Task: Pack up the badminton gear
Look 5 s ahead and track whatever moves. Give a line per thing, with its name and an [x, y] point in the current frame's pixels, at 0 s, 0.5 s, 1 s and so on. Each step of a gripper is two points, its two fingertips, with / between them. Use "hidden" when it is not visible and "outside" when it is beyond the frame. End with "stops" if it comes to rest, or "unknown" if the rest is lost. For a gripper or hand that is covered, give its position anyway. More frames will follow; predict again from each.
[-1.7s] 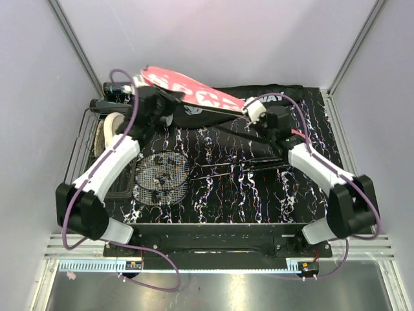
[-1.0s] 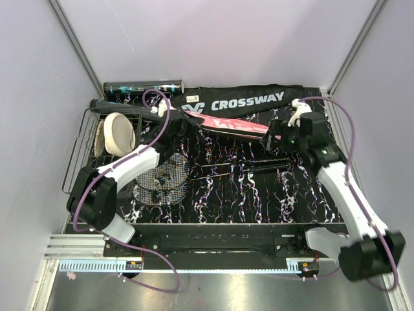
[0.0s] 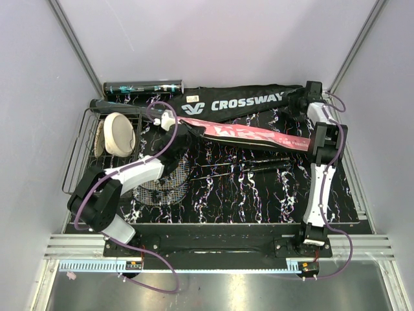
pink racket bag: [245, 135] [248, 130] [252, 124] [255, 123] [255, 125] [250, 126] stops
black Crossway racket bag: [230, 103] [247, 85] [263, 67] [294, 60] [282, 59] [258, 88] [248, 116] [246, 113] [245, 107] [243, 97] [231, 93]
robot's left gripper: [202, 130]/[204, 128] [204, 130]/[206, 128] [211, 122]/[213, 121] [217, 117]/[219, 116] [197, 136]/[216, 129] [196, 116]/[212, 117] [212, 139]/[228, 142] [223, 109]/[235, 103] [242, 72]/[251, 84] [247, 86]/[249, 89] [217, 49]/[217, 49]
robot's right gripper: [281, 97]/[283, 111] [278, 100]/[278, 100] [289, 71]/[289, 71] outside outside [291, 48]/[291, 48] [291, 93]/[291, 93] [287, 95]/[287, 95] [285, 80]/[285, 80] [281, 73]/[281, 73] [273, 43]/[286, 54]

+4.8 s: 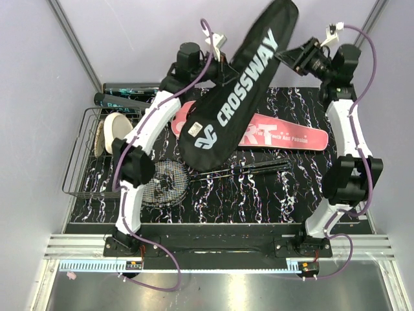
black Crossway racket bag: [237, 87] [220, 104] [203, 120] [200, 123] [201, 131] [204, 150] [204, 157] [209, 156] [209, 157] [209, 160] [208, 162]
robot's left gripper: [237, 73]/[237, 73] [184, 49]/[184, 49] [190, 90]/[190, 89] [187, 95]/[190, 94] [173, 120]/[185, 116] [192, 132]/[199, 129] [202, 129]/[208, 126] [206, 125]/[206, 125] [208, 115]/[208, 115] [217, 121]/[232, 119] [187, 117]/[197, 113]
robot's right gripper: [276, 55]/[281, 59] [224, 103]/[242, 103] [193, 124]/[208, 119] [195, 126]/[195, 126] [199, 123]/[199, 123] [204, 142]/[205, 143] [206, 145]/[209, 147] [209, 137]/[210, 137] [209, 137]/[210, 138] [209, 144]/[209, 144] [212, 144]/[212, 144]

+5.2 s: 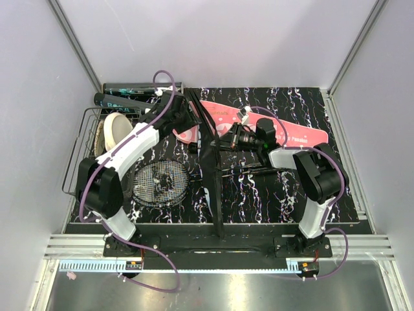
black Crossway racket bag: [209, 163] [209, 163] [209, 163] [206, 165] [202, 164] [206, 158] [207, 157] [208, 155] [209, 152] [209, 139] [203, 137]
robot's left gripper: [191, 126]/[199, 121] [195, 127]/[203, 122] [198, 130]/[206, 125] [204, 130]/[204, 130] [206, 124]/[206, 124] [206, 121]/[206, 121] [205, 122]/[205, 122] [204, 121]/[204, 121] [205, 121]/[206, 121] [203, 127]/[206, 127] [188, 120]/[188, 120]
robot's right gripper: [212, 144]/[212, 144] [212, 144]/[212, 144] [212, 144]/[212, 144] [217, 143]/[224, 147] [216, 122]/[229, 127] [213, 117]/[227, 124] [212, 112]/[228, 117] [211, 122]/[219, 124] [209, 144]/[209, 144] [207, 134]/[207, 134] [222, 145]/[227, 147]

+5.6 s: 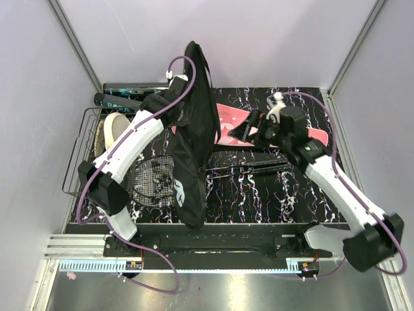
black Crossway racket bag: [194, 136] [184, 130] [183, 131] [182, 132] [177, 132] [183, 141] [190, 143] [204, 140] [210, 132] [206, 139] [207, 139]
black badminton racket: [210, 170] [210, 170] [210, 170] [210, 167] [228, 138] [301, 90] [283, 69] [259, 89] [244, 105] [234, 122] [224, 130]
robot's left gripper: [179, 121]/[179, 121] [165, 116]/[165, 116] [168, 121]/[168, 121] [168, 121]/[168, 121] [164, 119]/[164, 119] [183, 122]/[183, 122] [193, 126]/[193, 126] [207, 129]/[207, 129] [213, 123]/[213, 123] [212, 131]/[212, 131] [219, 124]/[219, 124]
robot's right gripper: [230, 133]/[246, 139] [235, 154]/[243, 166] [224, 159]/[229, 171] [225, 163]/[225, 164] [241, 137]/[241, 137] [312, 89]/[312, 89] [293, 52]/[293, 52] [266, 76]/[266, 76] [247, 92]/[247, 92] [238, 115]/[240, 115] [237, 117]/[237, 117]

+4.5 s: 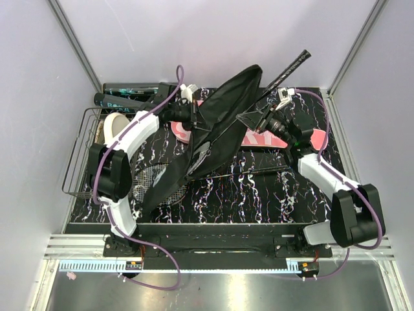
black Crossway racket bag: [206, 139] [207, 139] [208, 139] [207, 140] [207, 166] [210, 158] [211, 157] [213, 157] [214, 157] [217, 163] [217, 162]
black badminton racket: [234, 122] [224, 130] [214, 137] [211, 137] [208, 164] [210, 158] [212, 157] [214, 157] [215, 156] [217, 162] [217, 162]
black badminton racket: [210, 179] [210, 179] [210, 179] [210, 179] [210, 188] stops
robot's left gripper: [211, 129]/[211, 129] [219, 124]/[219, 124] [217, 123]/[217, 123] [217, 122]/[217, 122] [217, 137]/[217, 137] [220, 134]/[220, 134] [221, 133]/[221, 133] [222, 134]/[222, 134] [223, 134]/[223, 134] [224, 136]/[224, 136] [221, 138]/[221, 138]
robot's right gripper: [238, 115]/[240, 115] [238, 118]/[238, 118] [220, 127]/[220, 127] [217, 125]/[217, 125] [216, 142]/[221, 143] [228, 133]/[236, 139] [235, 132]/[240, 138] [235, 135]/[237, 137] [232, 128]/[232, 128] [222, 129]/[222, 129] [224, 137]/[236, 143]

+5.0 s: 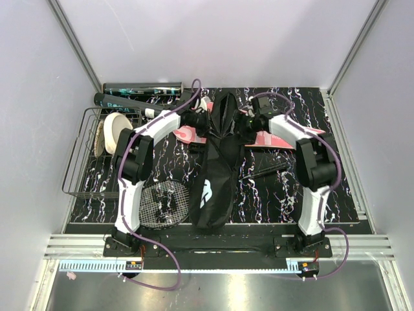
black Crossway racket bag: [217, 162] [217, 159] [217, 158] [214, 156] [209, 153] [209, 152] [209, 154] [209, 155] [210, 155] [211, 155] [208, 154]
black badminton racket: [217, 162] [217, 159] [217, 159] [214, 156] [209, 153] [209, 152] [209, 154] [209, 155] [210, 155] hidden hidden
black badminton racket: [210, 190] [210, 190] [210, 190] [218, 185] [242, 172] [262, 163] [264, 162] [263, 156] [271, 129] [269, 110] [261, 104]
robot's left gripper: [221, 137]/[221, 137] [219, 135]/[219, 135] [219, 132]/[219, 132] [218, 130]/[218, 130] [213, 124]/[213, 124] [212, 130]/[212, 130] [212, 129]/[212, 129] [213, 131]/[213, 131] [213, 130]/[213, 130] [216, 129]/[216, 129] [221, 130]/[221, 130]
robot's right gripper: [225, 136]/[238, 143] [249, 159]/[259, 172] [250, 165]/[257, 178] [259, 175]/[259, 175] [285, 130]/[285, 131] [276, 116]/[286, 118] [263, 149]/[277, 155] [264, 152]/[264, 152] [278, 114]/[278, 114] [280, 87]/[280, 87] [261, 98]/[261, 98]

